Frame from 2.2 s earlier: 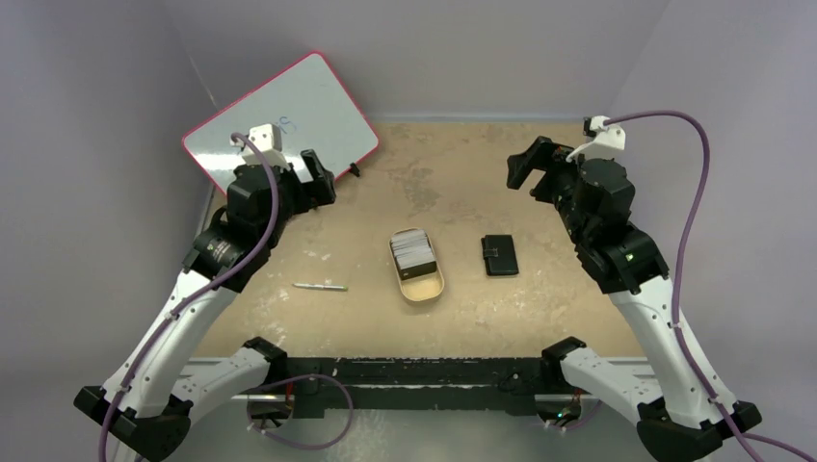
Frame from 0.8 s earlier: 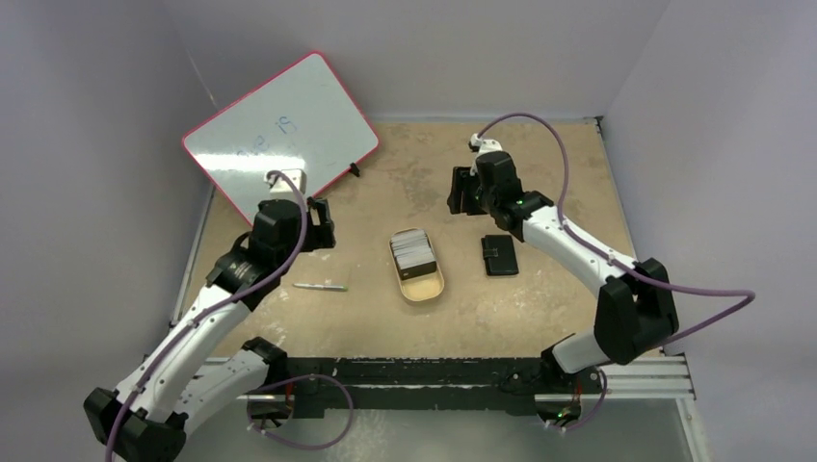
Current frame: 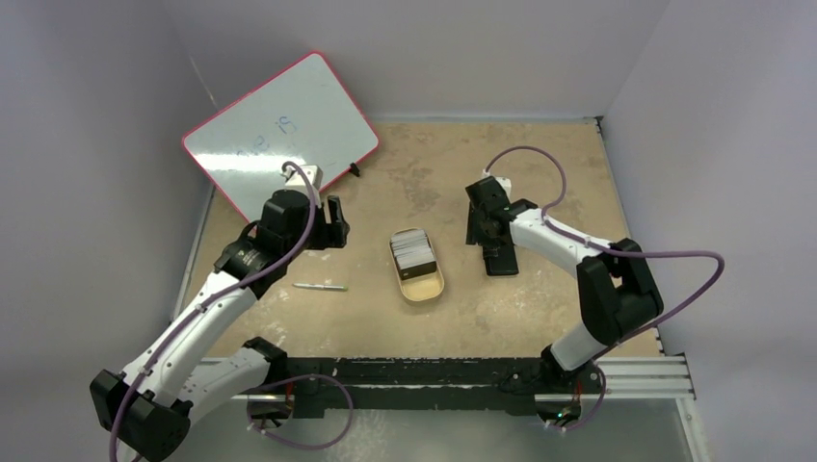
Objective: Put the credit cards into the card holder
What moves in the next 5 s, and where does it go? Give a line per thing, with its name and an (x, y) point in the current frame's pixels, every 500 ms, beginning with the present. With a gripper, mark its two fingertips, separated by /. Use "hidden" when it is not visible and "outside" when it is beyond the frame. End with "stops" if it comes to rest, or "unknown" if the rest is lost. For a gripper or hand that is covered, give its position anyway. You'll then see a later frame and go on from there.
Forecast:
black card holder: (499, 255) (499, 255) (486, 255) (446, 267) (433, 262) (429, 255) (420, 246) (411, 250) (408, 255) (407, 259) (405, 261)
robot's left gripper: (320, 226)/(348, 226) (328, 229)/(347, 229) (369, 258)/(383, 259) (394, 245)/(406, 242) (409, 235)/(413, 233) (413, 235)/(413, 236) (408, 234)/(408, 233) (393, 237)/(394, 236) (394, 238)/(396, 237) (393, 242)/(394, 242) (390, 245)/(391, 244)
robot's right gripper: (475, 240)/(494, 241) (490, 245)/(497, 246) (486, 232)/(486, 232) (449, 257)/(449, 257) (442, 251)/(442, 251) (441, 242)/(441, 242) (451, 208)/(457, 206) (434, 232)/(445, 231) (396, 243)/(409, 241) (395, 251)/(408, 249) (398, 254)/(410, 252)

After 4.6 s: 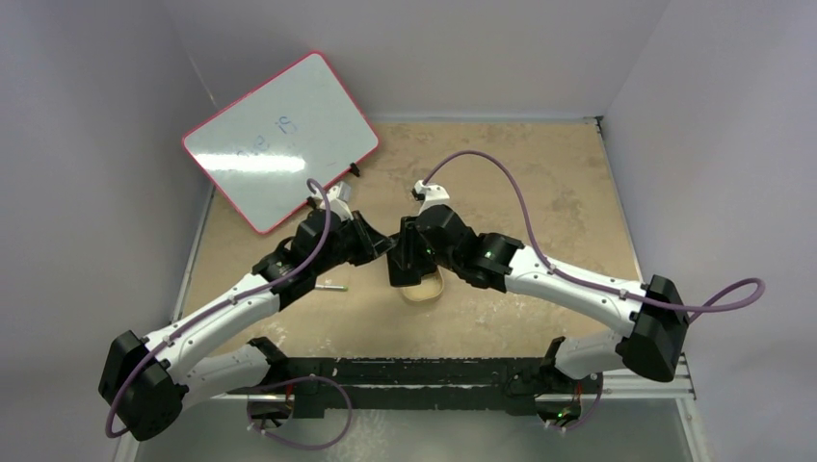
black card holder: (407, 259) (405, 262) (405, 262) (402, 258) (401, 259) (398, 263) (392, 284) (388, 298) (387, 306) (393, 313) (401, 321)
robot's left gripper: (392, 242)/(393, 242) (390, 245)/(391, 244) (389, 245)/(391, 245) (386, 243)/(387, 242) (387, 245)/(388, 244) (384, 248)/(385, 247) (382, 259)/(383, 258) (369, 276)/(384, 272) (373, 281)/(390, 277) (368, 287)/(384, 284) (365, 297)/(381, 293)
robot's right gripper: (396, 251)/(408, 249) (399, 255)/(411, 253) (400, 256)/(412, 254) (400, 259)/(415, 256) (398, 259)/(407, 258) (409, 261)/(409, 261) (427, 284)/(427, 284) (415, 320)/(415, 320) (411, 314)/(411, 314) (431, 317)/(431, 317) (452, 330)/(452, 330)

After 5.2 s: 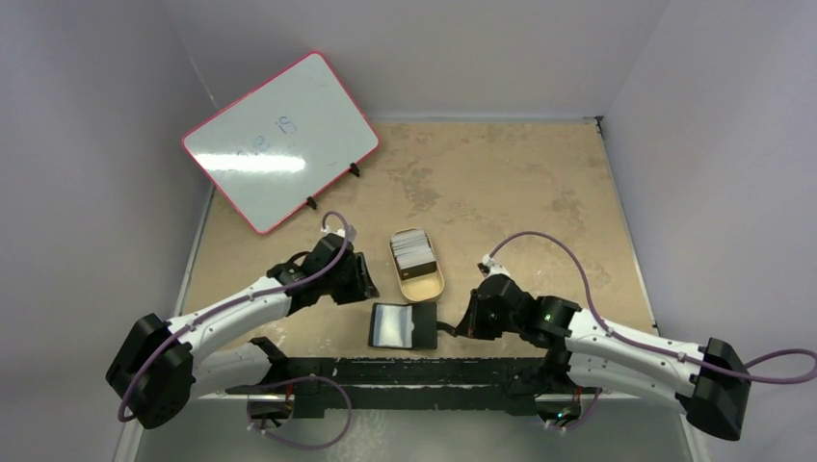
robot's left gripper: (367, 296)/(377, 294) (376, 302)/(388, 298) (382, 301)/(394, 297) (395, 299)/(406, 294) (412, 304)/(421, 300) (425, 289)/(432, 286) (400, 286)/(413, 283) (375, 298)/(395, 295) (381, 304)/(399, 302) (394, 302)/(409, 299) (410, 302)/(416, 300)
robot's right gripper: (456, 331)/(456, 331) (455, 332)/(455, 332) (455, 332)/(455, 332) (453, 330)/(455, 331) (439, 308)/(449, 309) (414, 307)/(420, 307) (412, 307)/(419, 307) (417, 319)/(423, 319) (425, 325)/(431, 325) (426, 325)/(430, 325) (425, 316)/(431, 316)

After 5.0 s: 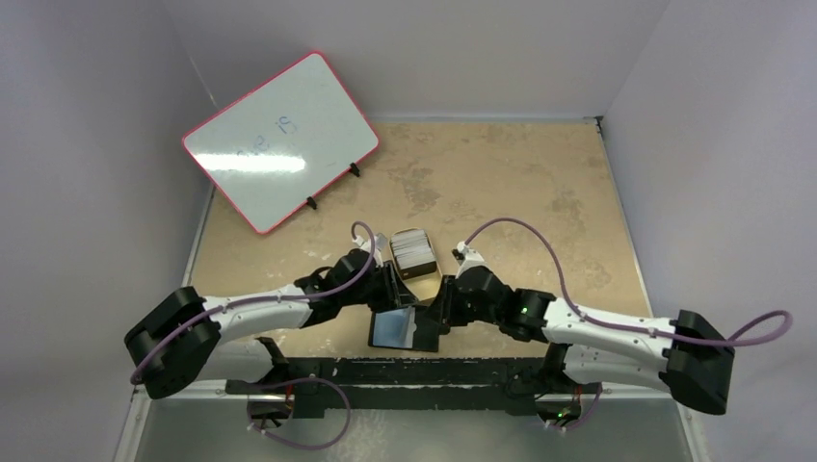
robot's left gripper: (411, 303)/(417, 301) (417, 304)/(424, 302) (419, 303)/(426, 301) (407, 287)/(417, 284) (362, 311)/(380, 307) (376, 311)/(394, 307) (383, 315)/(396, 309) (387, 315)/(391, 313) (382, 313)/(383, 313) (382, 307)/(383, 307) (384, 299)/(385, 299)
robot's right gripper: (425, 314)/(430, 314) (414, 311)/(418, 310) (417, 323)/(421, 322) (426, 327)/(431, 327) (426, 326)/(430, 326) (426, 326)/(430, 325) (427, 326)/(429, 326) (425, 325)/(428, 325) (419, 287)/(430, 283) (428, 242)/(443, 227) (419, 255)/(427, 236)

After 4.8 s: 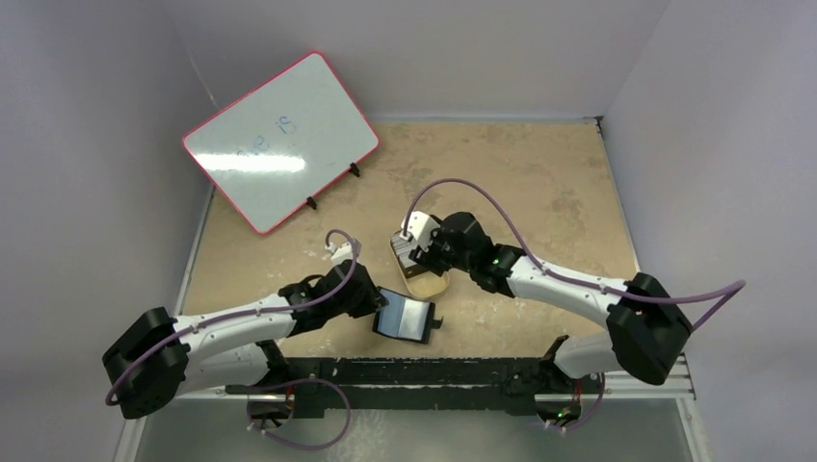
black credit card: (420, 268) hidden hidden hidden hidden hidden (419, 249) (416, 231) (419, 275) (421, 316) (421, 311)
beige oval tray of cards: (420, 263) (420, 259) (420, 254) (420, 253) (420, 249) stops
robot's right gripper: (422, 255)/(431, 236) (418, 259)/(422, 238) (418, 254)/(421, 234) (421, 254)/(422, 234) (422, 243)/(423, 235) (424, 238)/(424, 238) (425, 237)/(425, 237) (424, 230)/(424, 230) (423, 297)/(423, 297) (428, 316)/(428, 316) (426, 312)/(426, 312)

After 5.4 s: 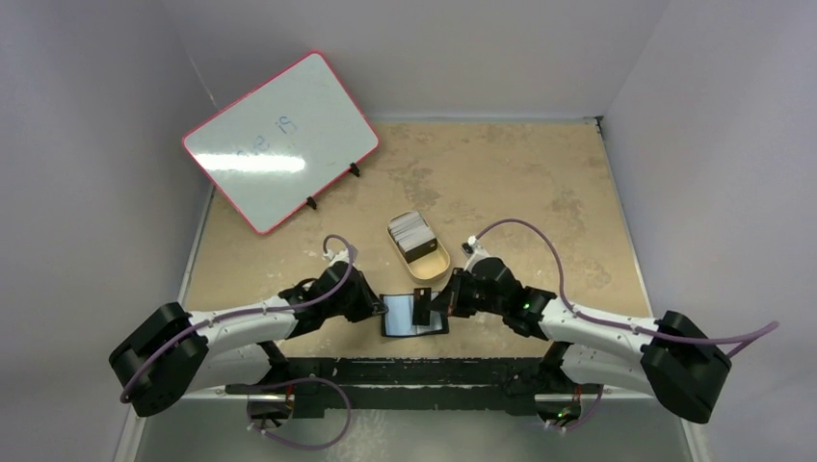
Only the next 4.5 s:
black credit card: (421, 306) (420, 309) (419, 311) (419, 313) (414, 313) (410, 313) stops
robot's right gripper: (429, 305)/(429, 305) (429, 307)/(429, 307) (427, 309)/(427, 309) (426, 312)/(426, 312) (420, 309)/(420, 309) (414, 308)/(417, 308) (414, 304)/(421, 305) (412, 305)/(421, 305) (407, 306)/(416, 307) (405, 306)/(413, 307)

